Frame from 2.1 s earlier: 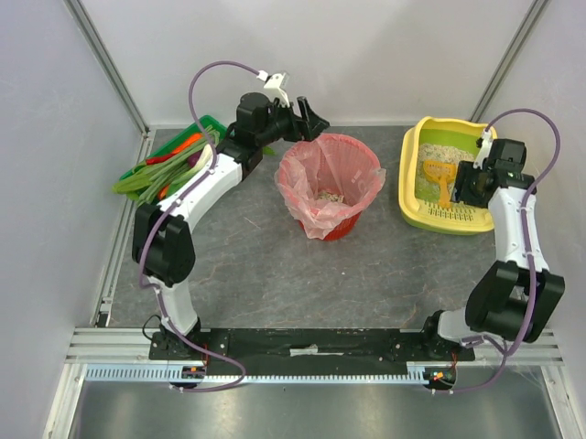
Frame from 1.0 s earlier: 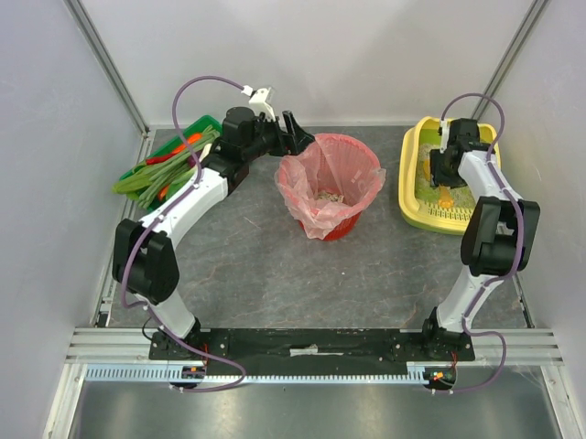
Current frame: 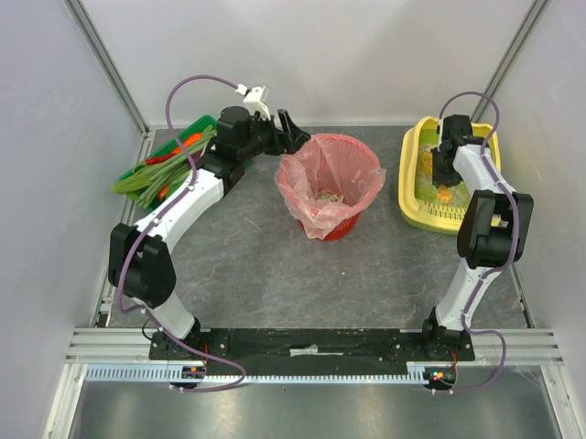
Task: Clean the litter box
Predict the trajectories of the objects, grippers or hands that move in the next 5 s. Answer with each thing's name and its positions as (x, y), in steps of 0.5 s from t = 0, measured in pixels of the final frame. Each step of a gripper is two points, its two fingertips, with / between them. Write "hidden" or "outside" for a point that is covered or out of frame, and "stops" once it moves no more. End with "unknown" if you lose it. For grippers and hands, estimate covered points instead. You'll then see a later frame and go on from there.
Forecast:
orange litter scoop: (437, 170) (446, 175) (455, 183) (453, 183) (450, 175) (453, 172) (453, 166) (453, 159) (454, 156) (455, 151) (449, 153)
robot's left gripper: (288, 135)/(309, 135) (272, 139)/(293, 141) (246, 139)/(268, 143) (238, 145)/(260, 148) (240, 146)/(261, 149) (239, 146)/(260, 149) (235, 151)/(256, 153) (229, 150)/(252, 152) (228, 154)/(251, 155) (227, 155)/(250, 157) (228, 161)/(250, 163)
robot's right gripper: (439, 186)/(445, 186) (447, 192)/(454, 192) (457, 193)/(464, 193) (454, 197)/(461, 196) (451, 197)/(457, 197) (451, 193)/(457, 194) (449, 188)/(455, 188) (449, 185)/(454, 185) (456, 173)/(462, 174) (453, 178)/(459, 179) (448, 179)/(454, 180)

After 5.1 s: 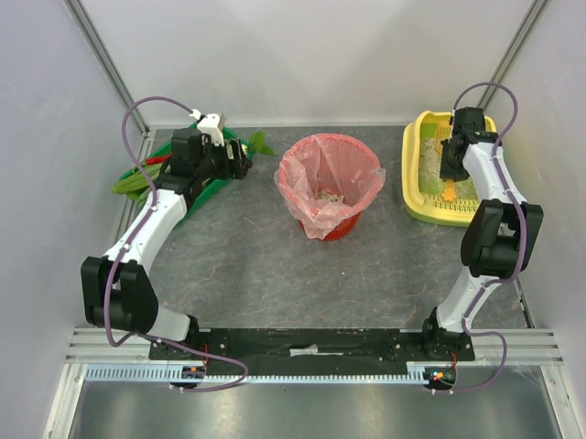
orange litter scoop: (449, 154) (464, 154) (453, 155) (447, 167) (452, 174) (456, 178) (459, 180) (462, 179) (463, 176) (447, 161) (413, 136)
robot's right gripper: (446, 179)/(452, 180) (459, 181)/(465, 182) (447, 183)/(452, 184) (448, 192)/(455, 193) (460, 200)/(467, 200) (462, 199)/(468, 197) (462, 204)/(468, 203) (464, 203)/(471, 203) (467, 201)/(474, 201) (460, 193)/(466, 193) (422, 164)/(429, 163)

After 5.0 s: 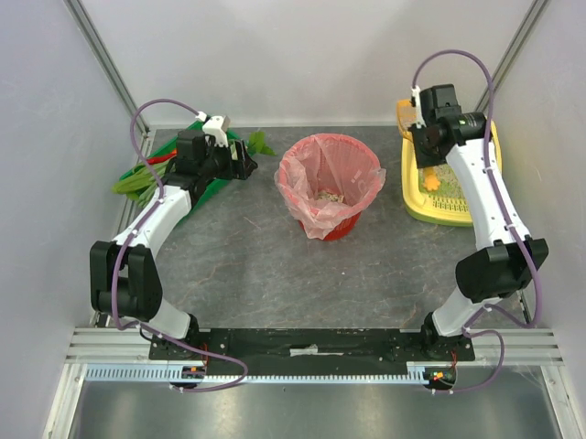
orange litter scoop: (418, 135) (368, 139) (365, 140) (370, 151) (362, 158) (359, 168) (364, 171) (373, 172) (376, 166) (371, 161) (368, 165)
robot's left gripper: (235, 162)/(256, 164) (234, 161)/(255, 164) (234, 163)/(255, 165) (232, 171)/(254, 173) stops
robot's right gripper: (423, 164)/(430, 163) (387, 164)/(393, 160) (390, 166)/(394, 160) (397, 169)/(399, 163) (392, 173)/(392, 166) (388, 181)/(389, 175) (394, 186)/(395, 180) (401, 189)/(402, 182) (407, 188)/(410, 181) (402, 174)/(403, 168) (395, 182)/(396, 176)

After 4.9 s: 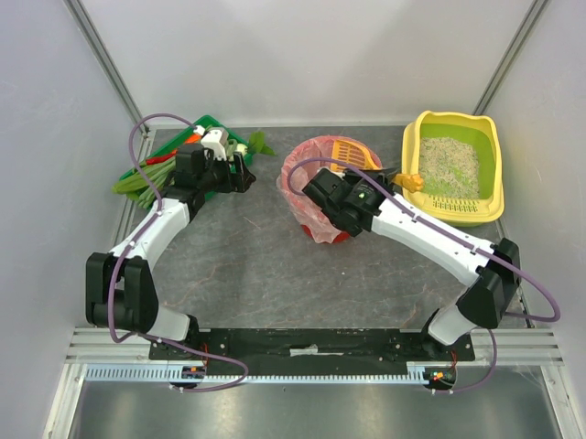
orange litter scoop: (366, 164) (373, 167) (374, 163) (373, 156) (421, 142) (455, 166) (437, 161) (388, 141) (357, 133) (352, 130) (351, 130)
robot's left gripper: (232, 176)/(254, 177) (232, 175)/(254, 177) (231, 175)/(253, 177) (231, 176)/(252, 178) (230, 176)/(252, 178) (230, 171)/(252, 173) (235, 137)/(257, 139) (289, 89)/(305, 85) (326, 115)/(342, 108) (332, 112)/(332, 112) (330, 118)/(330, 118)
robot's right gripper: (395, 176)/(396, 170) (401, 182)/(401, 176) (399, 181)/(399, 175) (398, 183)/(400, 177) (427, 179)/(434, 176) (458, 198)/(465, 198) (442, 192)/(448, 192) (393, 169)/(399, 167) (366, 163)/(371, 160) (363, 162)/(372, 156) (365, 161)/(381, 150)

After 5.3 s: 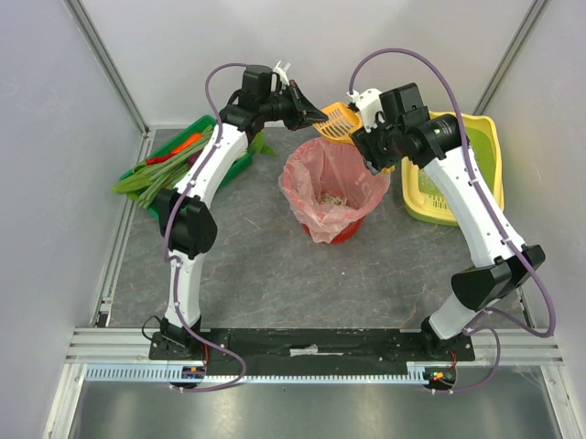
orange litter scoop: (350, 131) (357, 125) (371, 118) (459, 153) (456, 173) (446, 170) (430, 163) (428, 159) (430, 162) (438, 154) (448, 148)
robot's left gripper: (327, 119)/(327, 119) (326, 119)/(326, 119) (319, 115)/(332, 104) (262, 99)/(279, 93) (245, 126)/(264, 125) (228, 124)/(247, 122) (229, 124)/(248, 122) (228, 122)/(247, 119) (229, 131)/(248, 128) (230, 132)/(249, 129) (229, 141)/(248, 138)
robot's right gripper: (365, 165)/(382, 153) (361, 164)/(370, 158) (377, 152)/(387, 147) (460, 185)/(471, 184) (454, 206)/(464, 207) (446, 193)/(455, 192) (427, 188)/(436, 187) (425, 184)/(434, 183) (430, 186)/(438, 186) (435, 177)/(444, 177) (441, 180)/(449, 183)

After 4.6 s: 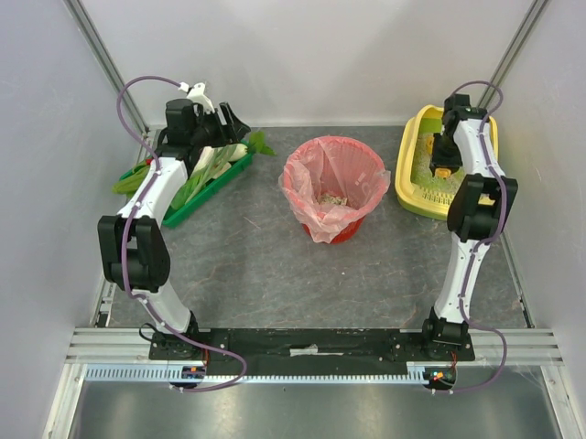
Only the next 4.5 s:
orange litter scoop: (439, 152) (451, 147) (451, 143) (446, 149) (443, 155) (445, 156) (447, 160) stops
robot's left gripper: (230, 131)/(249, 129) (229, 143)/(248, 141) (229, 144)/(248, 141) (224, 144)/(243, 141) (222, 144)/(242, 141) (221, 143)/(240, 140) (220, 141)/(240, 138) (198, 133)/(220, 127) (185, 145)/(208, 133) (183, 148)/(208, 136)
robot's right gripper: (435, 175)/(444, 177) (444, 177)/(452, 181) (445, 168)/(453, 171) (434, 173)/(443, 174) (436, 181)/(444, 182) (440, 182)/(448, 183) (432, 179)/(454, 182) (440, 152)/(463, 156) (448, 135)/(474, 141) (449, 138)/(479, 143)

